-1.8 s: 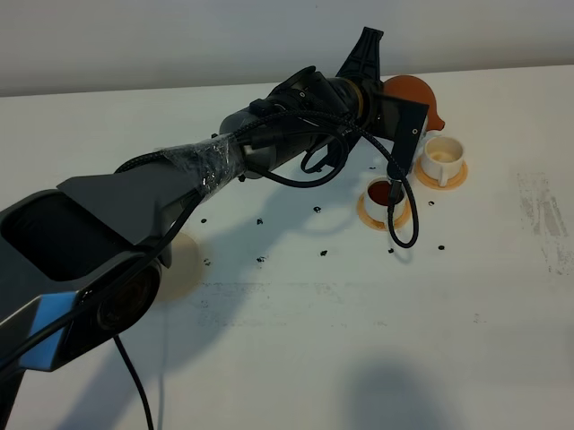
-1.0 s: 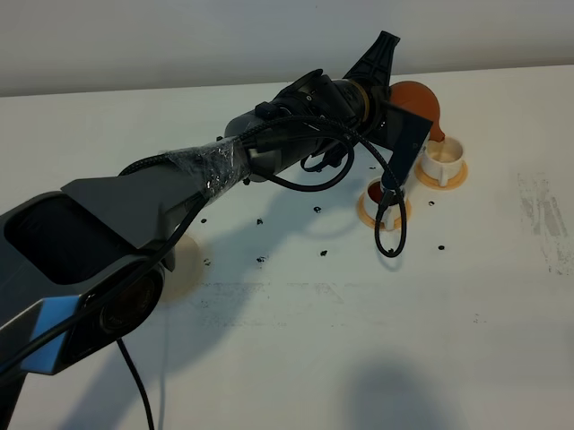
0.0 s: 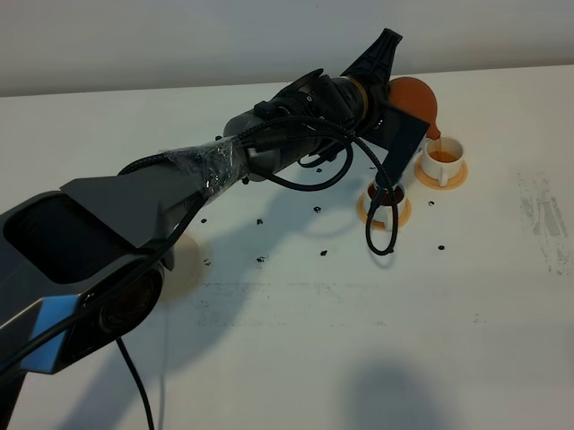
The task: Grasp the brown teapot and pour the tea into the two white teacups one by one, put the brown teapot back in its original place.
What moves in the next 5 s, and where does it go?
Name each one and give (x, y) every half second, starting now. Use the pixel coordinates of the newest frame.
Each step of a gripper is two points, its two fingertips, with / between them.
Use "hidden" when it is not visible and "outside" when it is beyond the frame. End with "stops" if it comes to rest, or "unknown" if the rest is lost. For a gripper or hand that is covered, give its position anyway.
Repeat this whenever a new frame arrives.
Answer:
brown teapot: (410, 105) (412, 102) (413, 97) (413, 96) (413, 95) (414, 93) (417, 90) (419, 88) (420, 88) (418, 89) (408, 93)
black robot gripper: (388, 86)/(383, 94) (390, 83)/(385, 91) (392, 77)/(387, 85) (393, 76)/(387, 83) (394, 74)/(387, 82) (395, 72)/(388, 79) (398, 69)/(391, 77) (400, 68)/(393, 75) (401, 67)/(394, 74) (397, 69)/(390, 77) (379, 81)/(376, 90)

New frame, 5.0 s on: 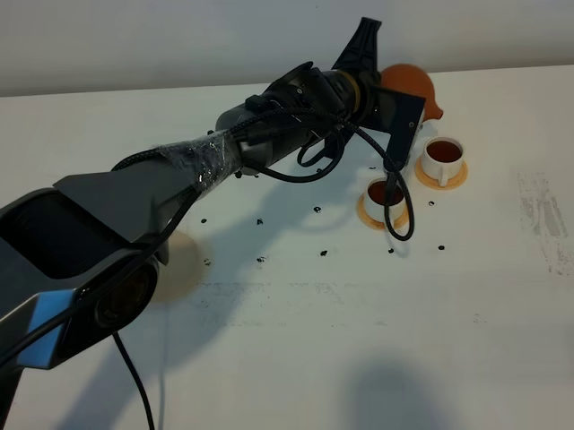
brown teapot: (406, 93) (375, 105) (363, 95) (366, 116) (367, 134) (362, 142) (343, 109) (318, 105) (307, 105) (221, 128) (164, 181)
black robot gripper: (378, 82)/(375, 91) (343, 108)/(346, 117) (334, 116)/(342, 122) (337, 135)/(345, 142) (339, 152)/(347, 159) (335, 161)/(343, 167) (317, 131)/(325, 137) (295, 128)/(303, 135) (283, 130)/(291, 136) (198, 157)/(207, 163) (140, 215)/(150, 220)

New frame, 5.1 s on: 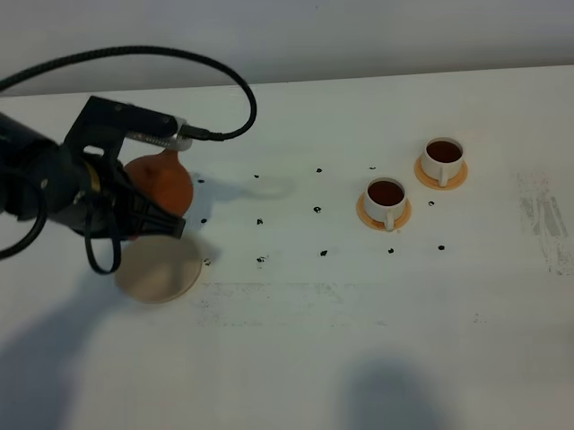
brown teapot: (157, 190) (140, 225) (134, 246) (139, 250) (144, 253) (146, 256) (151, 262) stops
black robot gripper: (133, 226)/(143, 230) (117, 261)/(127, 265) (110, 283)/(120, 287) (116, 287)/(126, 290) (121, 291)/(131, 294) (123, 293)/(133, 297) (128, 298)/(138, 302) (124, 289)/(134, 295) (95, 267)/(109, 279) (25, 242)/(47, 258) outside

